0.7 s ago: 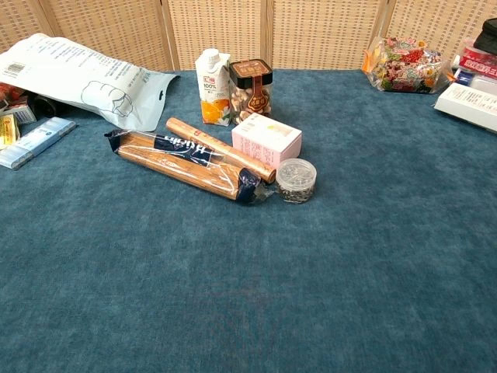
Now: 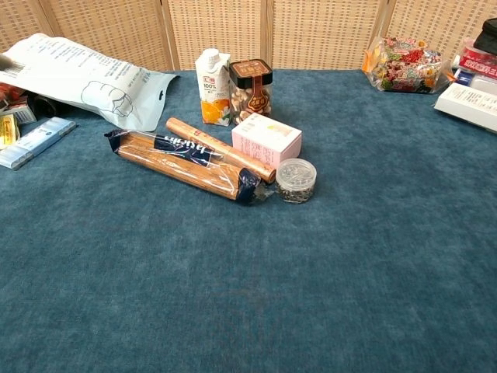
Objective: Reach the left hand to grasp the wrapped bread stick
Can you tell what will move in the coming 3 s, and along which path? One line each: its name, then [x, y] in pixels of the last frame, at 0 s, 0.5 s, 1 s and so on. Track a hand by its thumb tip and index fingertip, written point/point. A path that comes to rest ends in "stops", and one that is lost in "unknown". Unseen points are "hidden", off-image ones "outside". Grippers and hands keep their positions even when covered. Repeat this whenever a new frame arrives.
clear and navy packet of long tan sticks: [186, 166] [186, 166] [186, 166] [186, 166] [186, 169] [187, 176] [181, 178]
silver five-fingered robot hand: outside [109, 171]/[168, 101] [141, 187]/[201, 126] [152, 201]/[211, 145] [155, 211]/[210, 156] [171, 202]/[206, 162] [176, 198]/[196, 163]

